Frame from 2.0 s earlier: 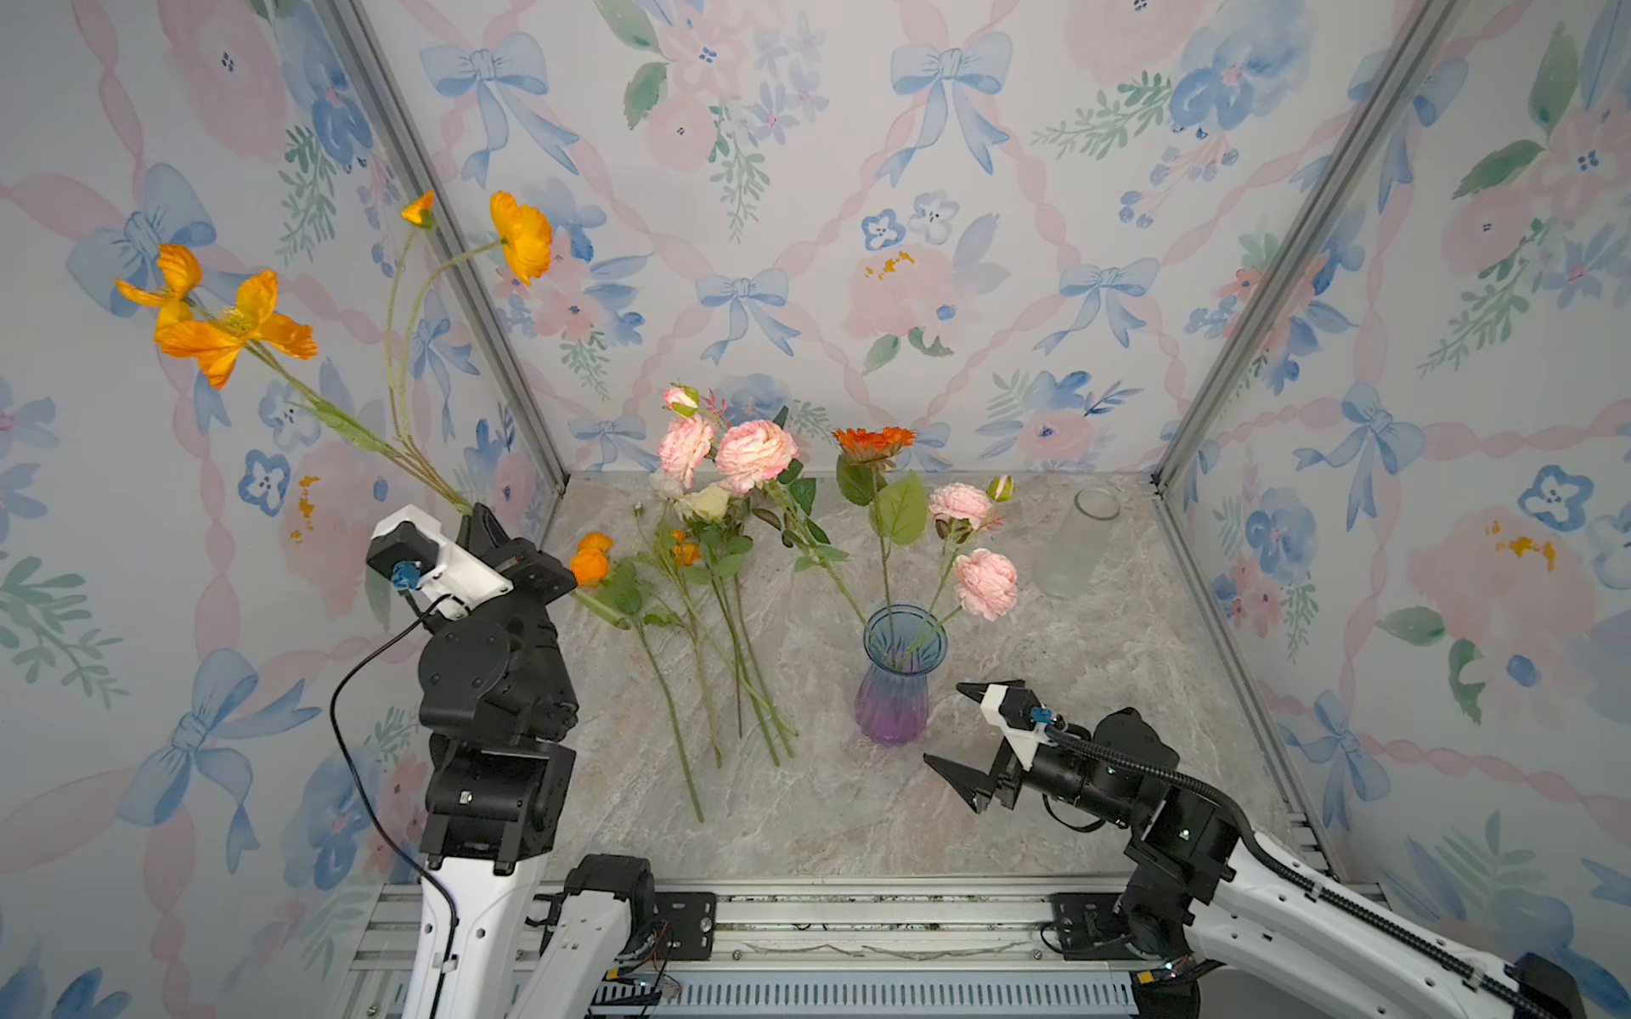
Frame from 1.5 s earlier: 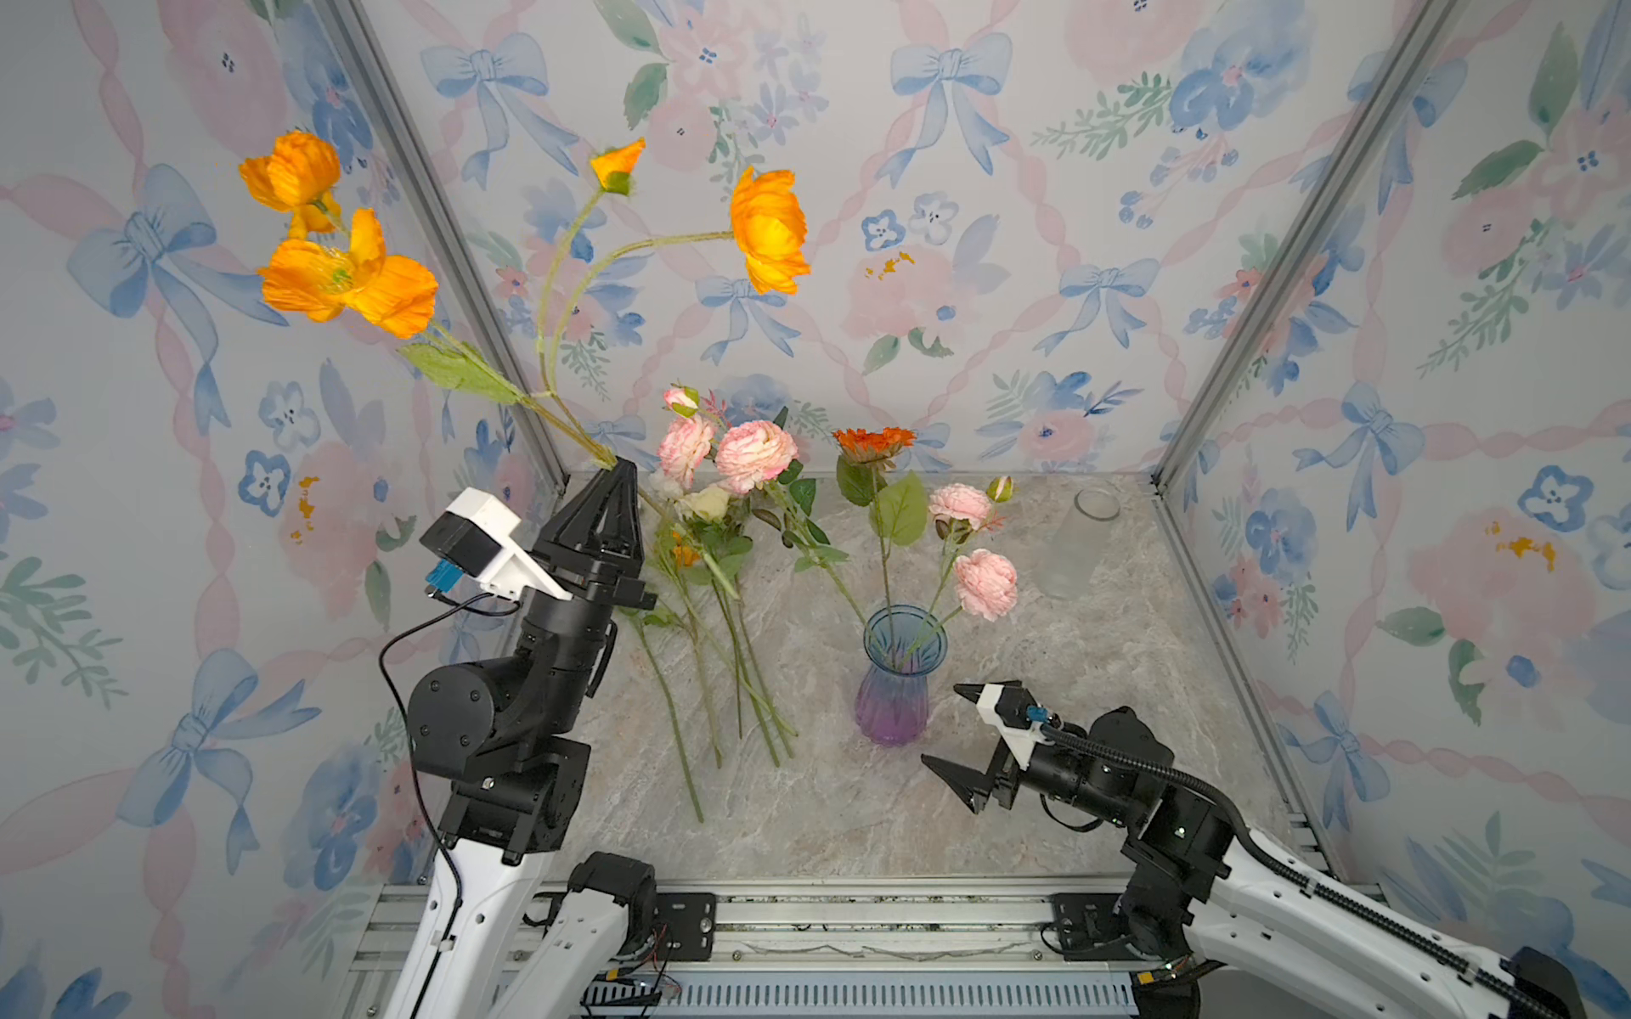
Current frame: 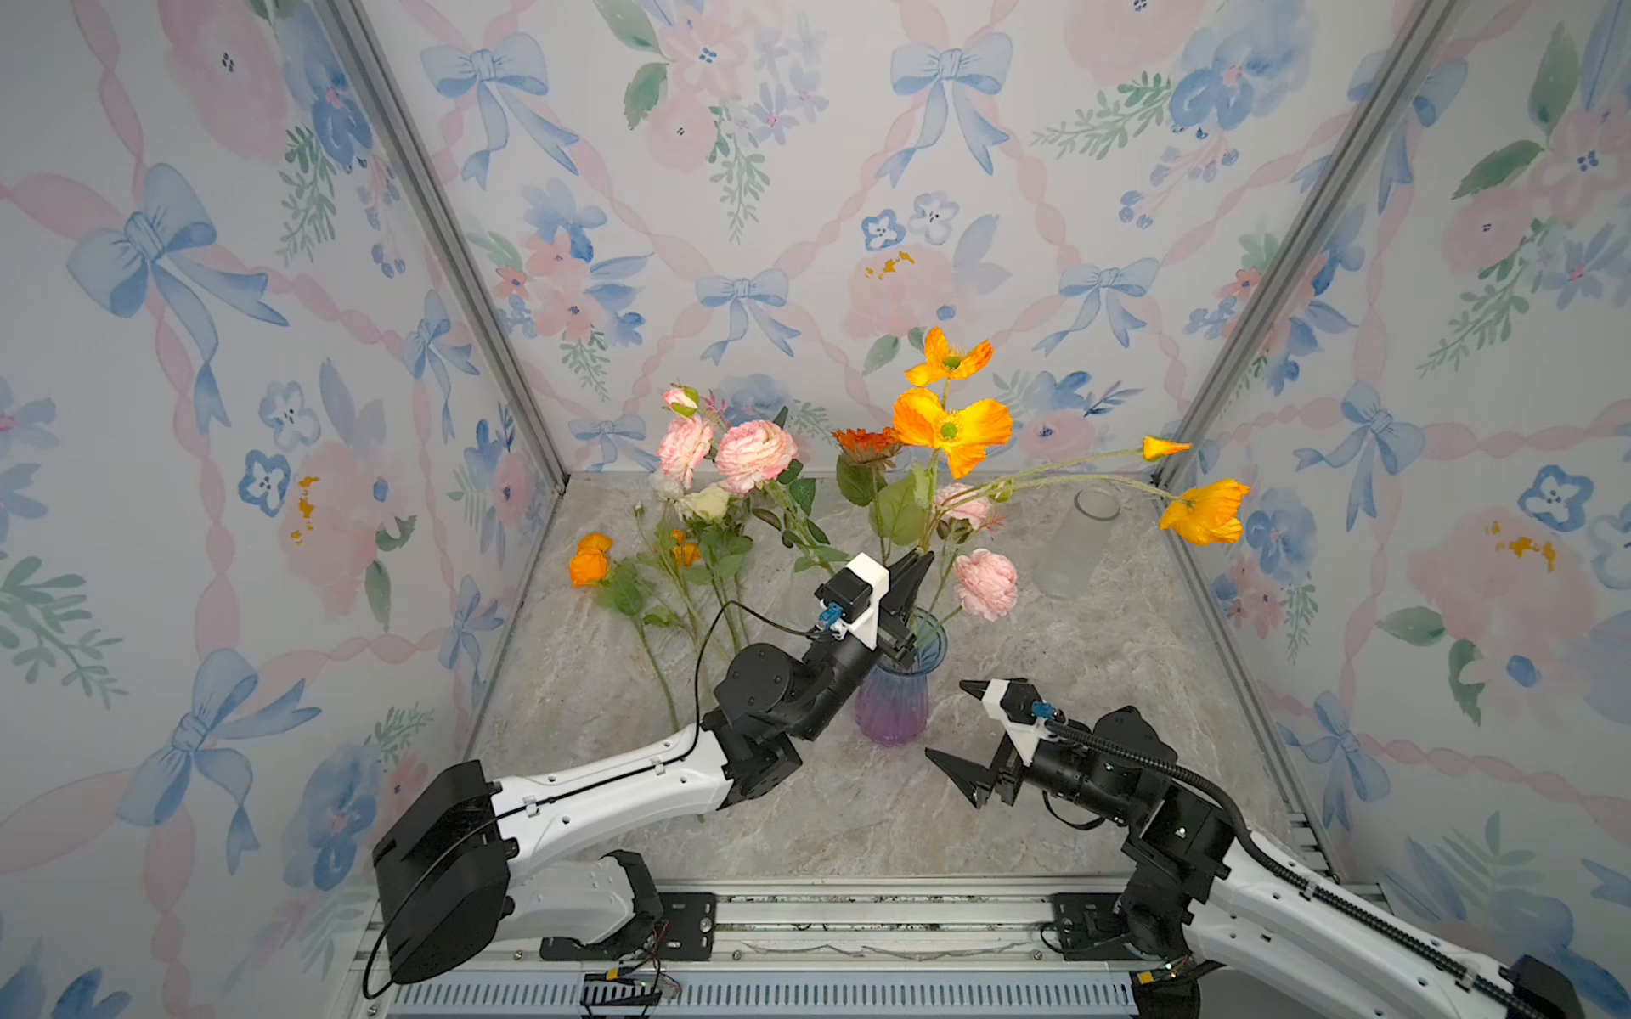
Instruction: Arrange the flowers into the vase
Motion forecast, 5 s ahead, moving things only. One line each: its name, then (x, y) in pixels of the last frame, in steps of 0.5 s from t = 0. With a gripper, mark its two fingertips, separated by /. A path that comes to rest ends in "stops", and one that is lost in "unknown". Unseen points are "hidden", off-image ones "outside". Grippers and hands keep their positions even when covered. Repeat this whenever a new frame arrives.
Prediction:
orange poppy spray: (1009, 509) (999, 560) (994, 592) (996, 611) stops
robot's left gripper: (926, 550)/(929, 552) (919, 593)/(922, 595) (911, 617)/(924, 627) (877, 618)/(920, 651) (820, 615)/(866, 644) (704, 612)/(742, 609) (688, 628)/(707, 621) (646, 643)/(655, 638) (644, 658)/(656, 650) (643, 656)/(655, 648) (642, 621)/(644, 620)

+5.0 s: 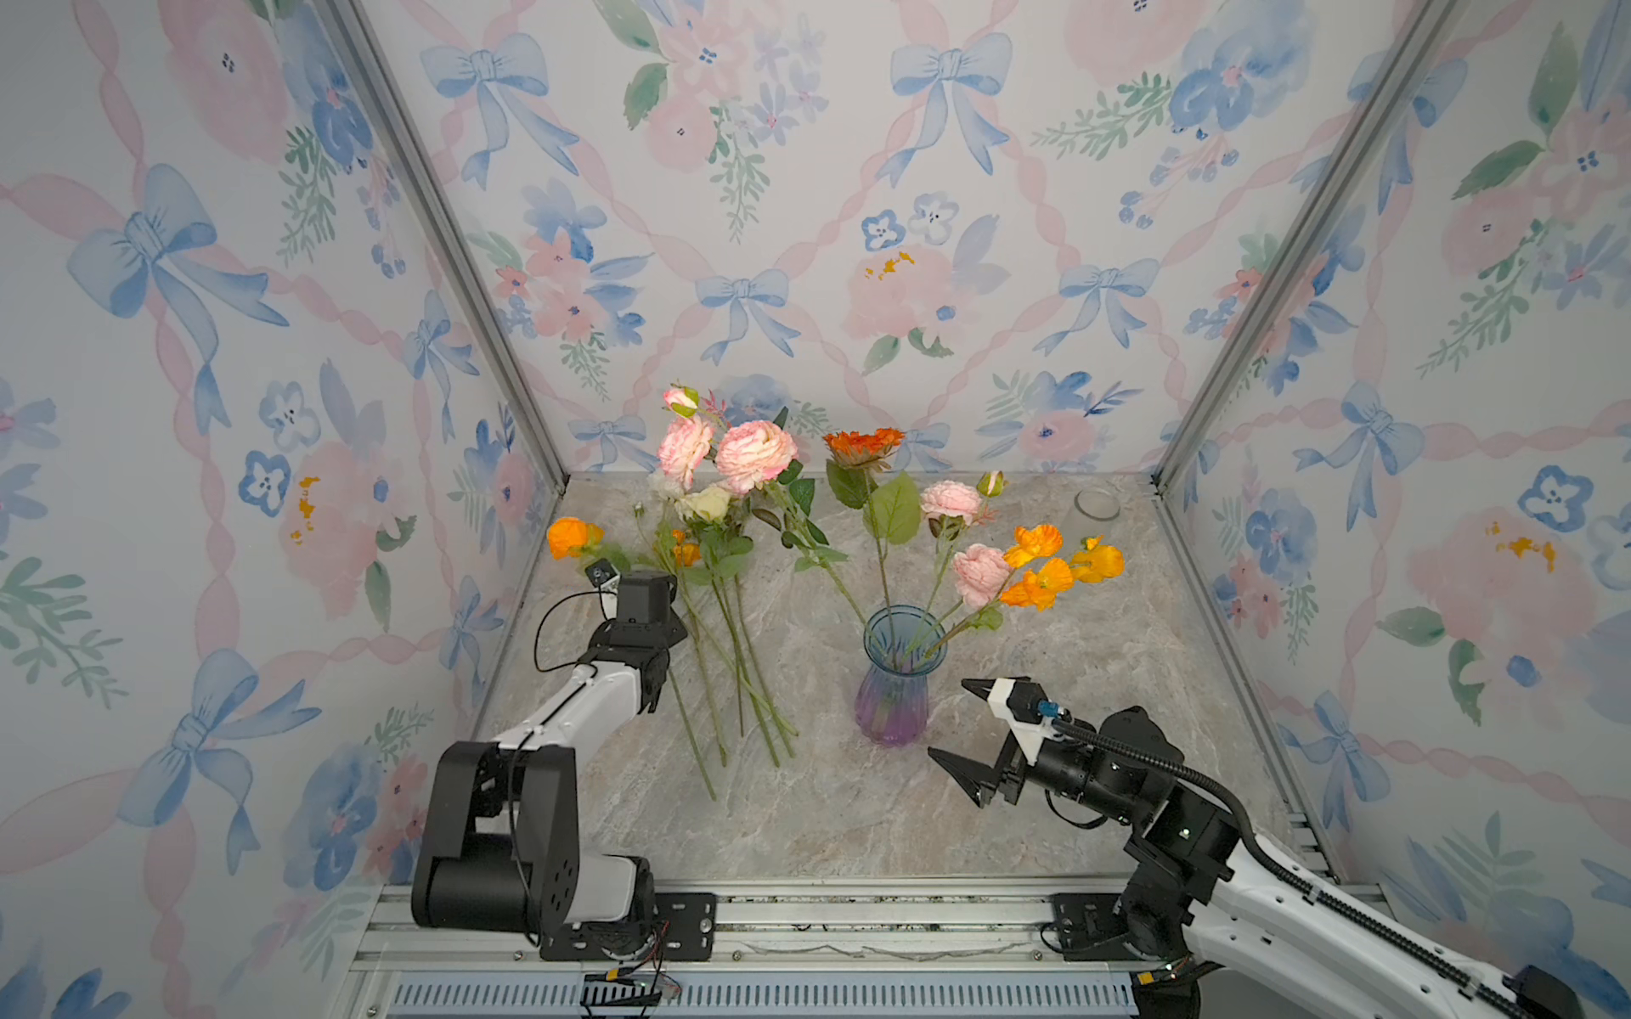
orange rose: (640, 627) (607, 552) (599, 452) (726, 419) (904, 447) (923, 480) (942, 539) (942, 597) (966, 638) (967, 658) (962, 661)
robot's left gripper: (642, 621)/(644, 620) (649, 552)/(651, 551) (607, 501)/(609, 500) (812, 465)/(814, 467) (934, 510)/(937, 512) (941, 526)/(944, 528) (938, 586)/(940, 588) (927, 629)/(935, 636) (876, 624)/(927, 672) (813, 618)/(881, 672) (768, 607)/(841, 658)

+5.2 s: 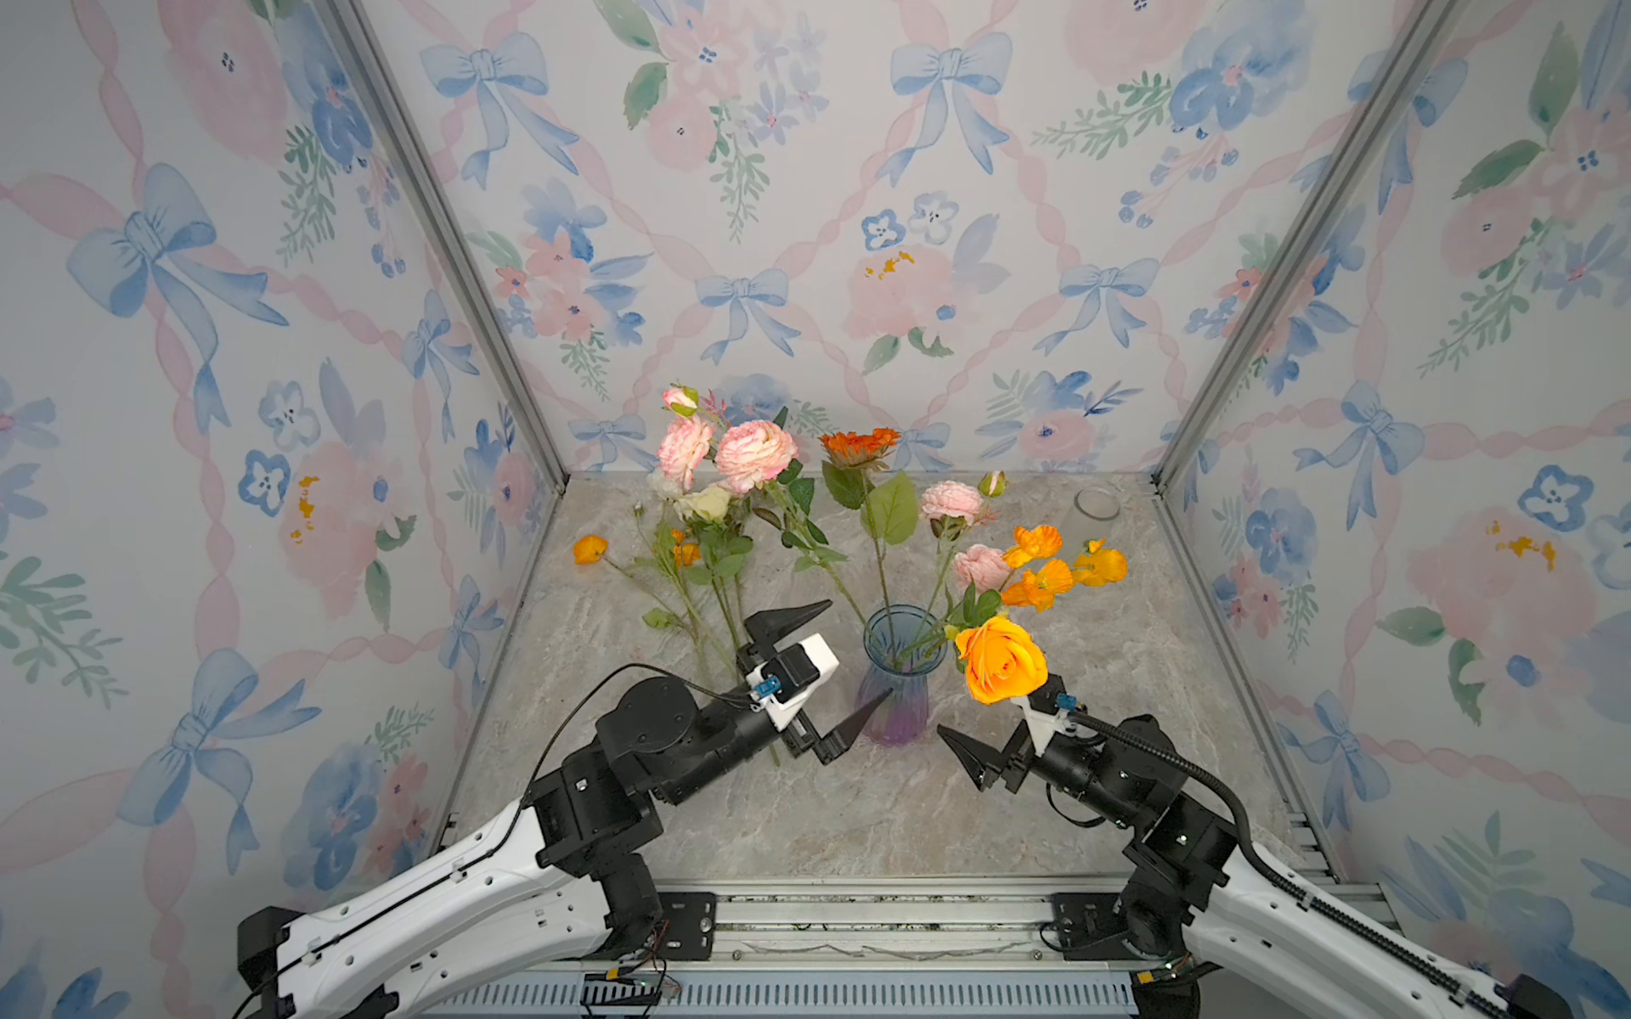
orange poppy spray: (999, 611) (999, 611) (999, 608) (991, 599) (981, 588) (984, 588) (992, 585) (1005, 552) (996, 486) (970, 442) (960, 422)
orange rose: (963, 662) (963, 662) (945, 664) (930, 656) (925, 646) (930, 646) (934, 641) (938, 600) (938, 511) (935, 444) (917, 422)
blue and purple vase: (897, 678) (897, 678) (895, 678) (892, 674) (889, 670) (894, 671) (902, 669) (908, 633) (896, 559) (879, 513) (875, 495)
tall pink peony spray: (777, 509) (777, 509) (777, 509) (771, 506) (761, 504) (762, 507) (768, 505) (787, 456) (808, 365) (809, 324) (808, 316)
red-orange daisy: (877, 522) (877, 522) (877, 522) (868, 520) (854, 517) (854, 517) (860, 514) (874, 474) (882, 398) (878, 361) (876, 353)
short pink peony spray: (953, 571) (953, 571) (953, 569) (945, 563) (935, 554) (938, 554) (946, 550) (958, 512) (957, 445) (938, 407) (929, 393)
robot's left gripper: (832, 605)/(889, 687) (845, 666)/(874, 753) (838, 657)/(871, 743) (837, 657)/(871, 742) (836, 657)/(870, 741) (833, 656)/(867, 739) (798, 635)/(847, 715) (809, 572)/(865, 650) (819, 547)/(870, 618) (798, 533)/(852, 596) (794, 531)/(849, 594)
robot's right gripper: (937, 729)/(978, 673) (905, 708)/(948, 658) (876, 675)/(921, 625) (866, 667)/(908, 621) (870, 663)/(900, 630) (871, 664)/(901, 631) (880, 664)/(911, 631) (895, 623)/(928, 593) (878, 543)/(911, 520) (863, 488)/(894, 472) (855, 471)/(886, 454)

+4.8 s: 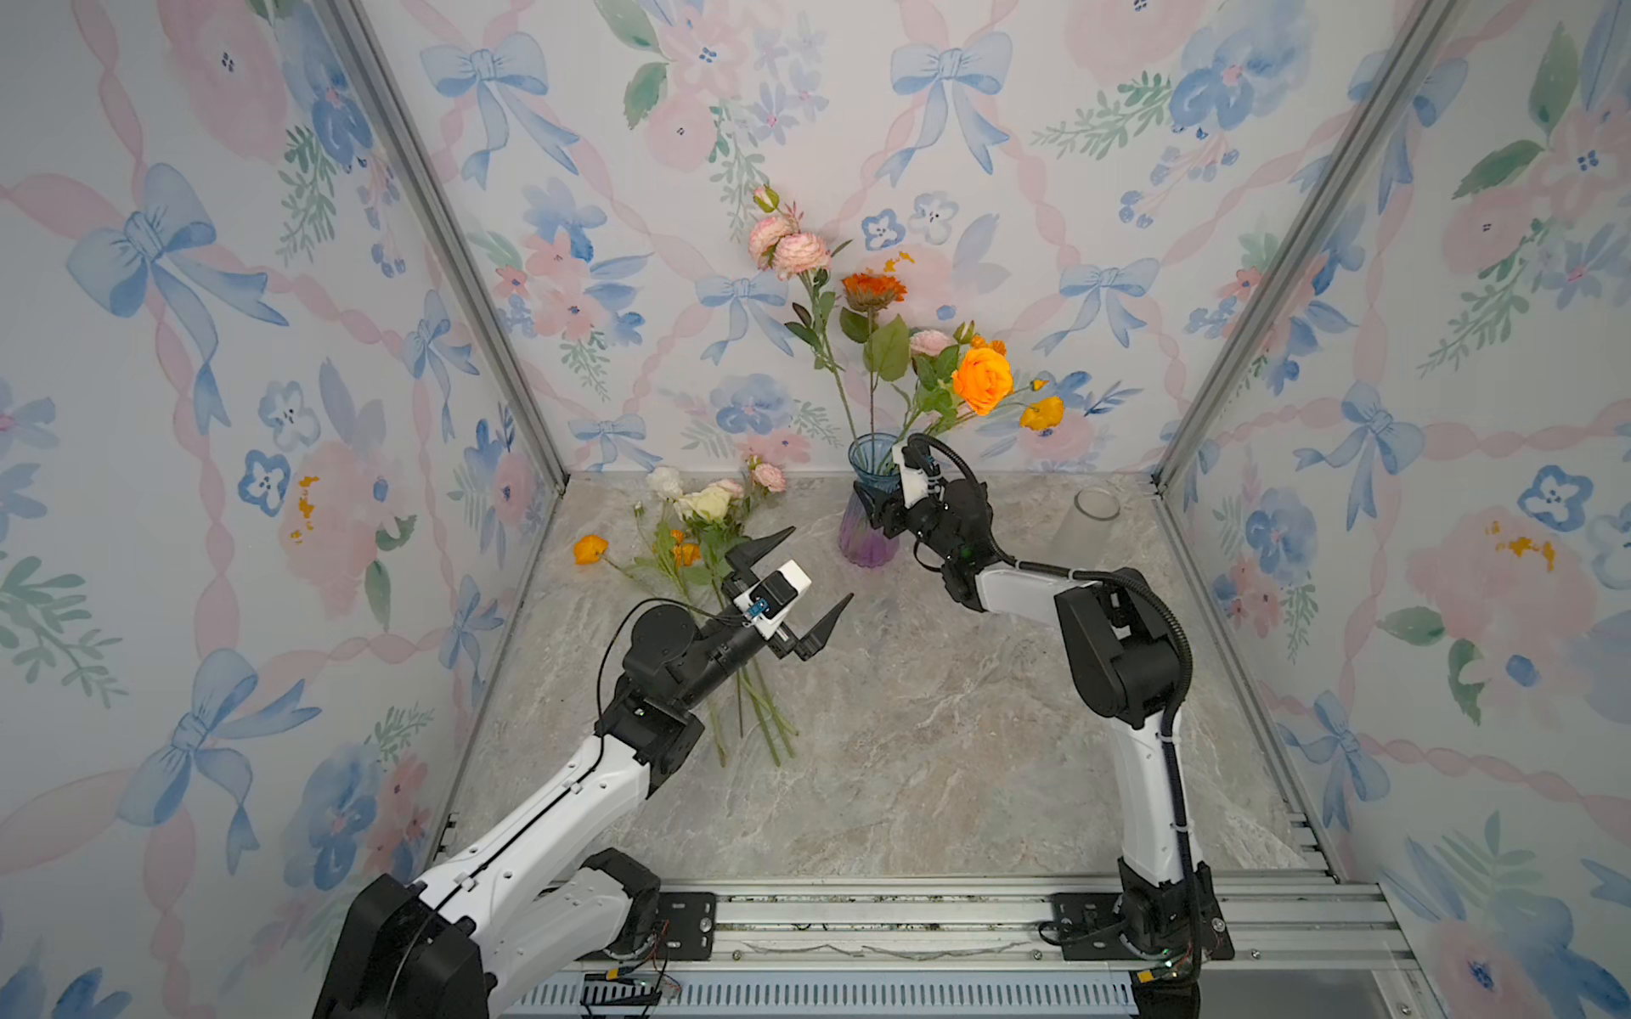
orange rose: (943, 423) (879, 420) (869, 418) (889, 415) (905, 410) stops
robot's left gripper: (794, 531)/(849, 595) (793, 531)/(847, 594) (793, 531)/(847, 594) (796, 533)/(849, 597) (797, 533)/(849, 598) (796, 533)/(849, 598) (794, 532)/(848, 598) (839, 555)/(886, 627) (858, 568)/(901, 643) stops
robot's right gripper: (857, 480)/(888, 464) (860, 463)/(892, 448) (866, 454)/(898, 440) (876, 451)/(910, 439) (875, 451)/(922, 436) (881, 498)/(933, 480) (886, 578)/(941, 556) (1013, 576)/(1083, 578) (1062, 561)/(1128, 567) (1047, 522)/(1109, 524) (1051, 511)/(1100, 513)

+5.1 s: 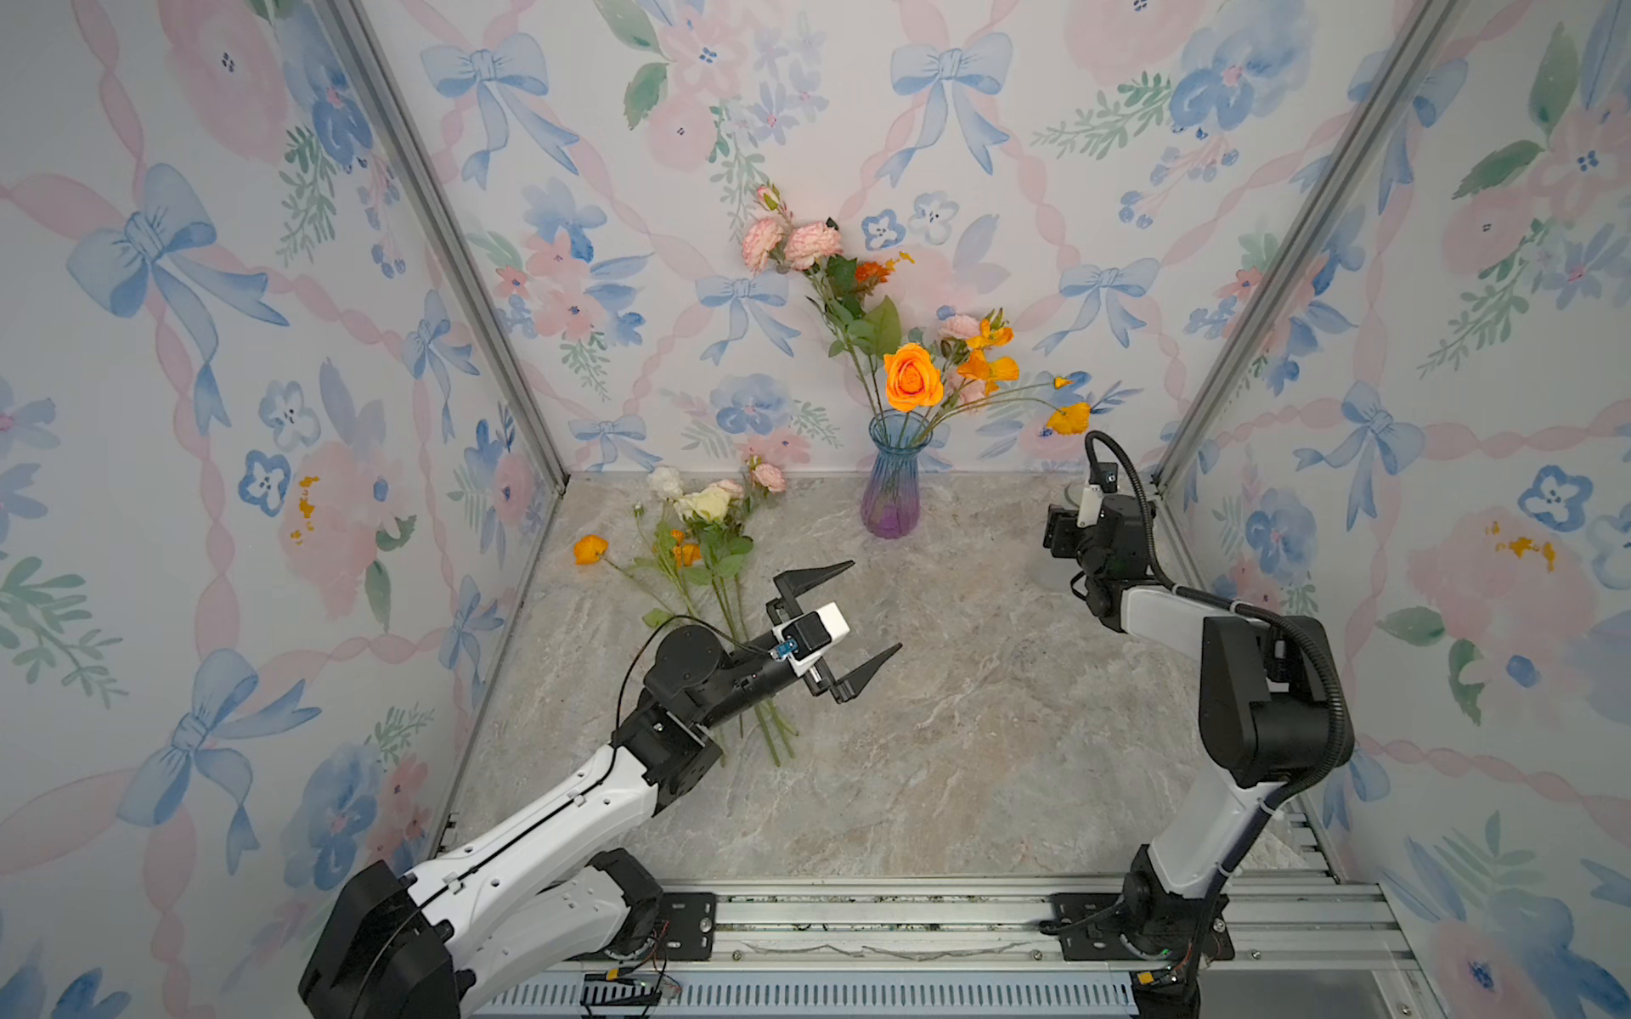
clear glass vase: (1075, 532) (1065, 540) (977, 577) (899, 638) (867, 695) stops
robot's left gripper: (853, 566)/(897, 644) (872, 582)/(909, 665) (852, 570)/(898, 654) (726, 564)/(801, 614) (727, 617)/(798, 640) (728, 621)/(799, 644) (737, 613)/(807, 640) (725, 579)/(790, 593) (722, 578)/(749, 578) (719, 597)/(737, 597) (717, 603)/(730, 603)
robot's right gripper: (1052, 508)/(1097, 509) (1040, 521)/(1082, 520) (952, 551)/(994, 537) (862, 637)/(901, 606) (837, 698)/(873, 661) (837, 695)/(874, 662) (844, 707)/(895, 659) (920, 711)/(972, 658) (905, 635)/(952, 586) (924, 664)/(970, 607) (902, 683)/(944, 623)

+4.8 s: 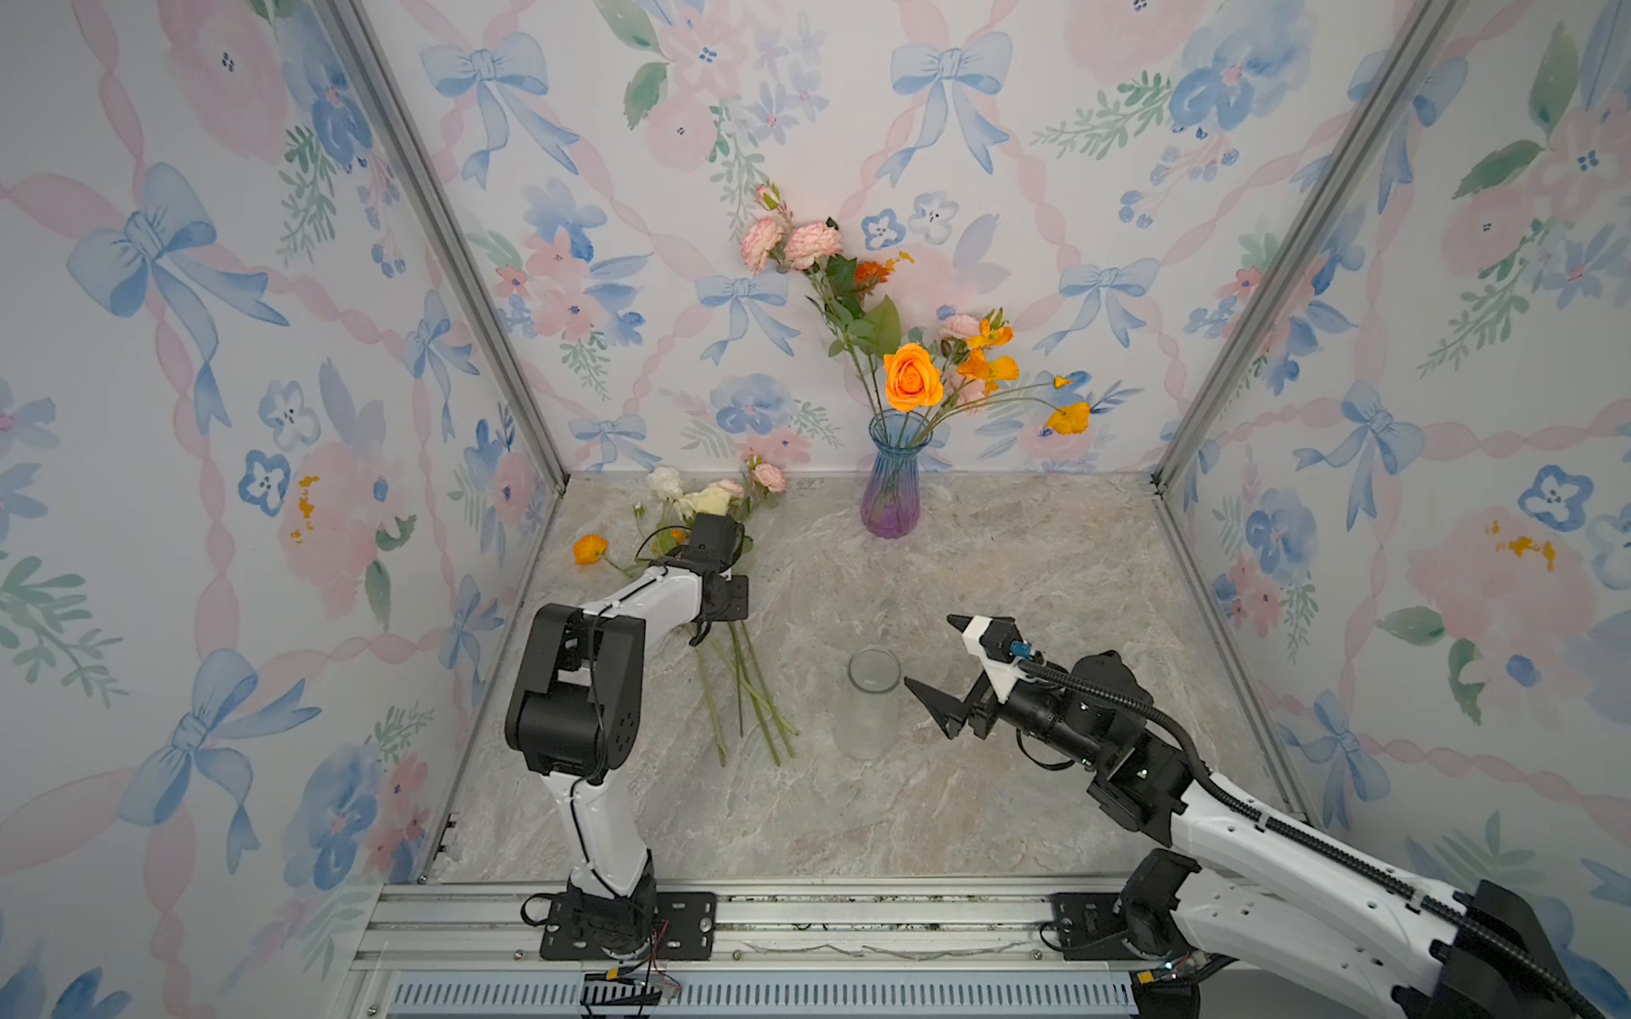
cream rose: (734, 599) (734, 599) (728, 601) (723, 568) (718, 519) (733, 462) (741, 420) (815, 430) (852, 455) (878, 503) (891, 548)
robot's left gripper: (716, 604)/(730, 604) (719, 598)/(732, 598) (725, 605)/(734, 604) (725, 587)/(727, 587) (724, 554)/(726, 554) (726, 476)/(728, 476) (750, 461)/(752, 462) (835, 479)/(837, 480) (852, 488)/(854, 490) (877, 556)/(880, 558) (880, 600)/(886, 604)

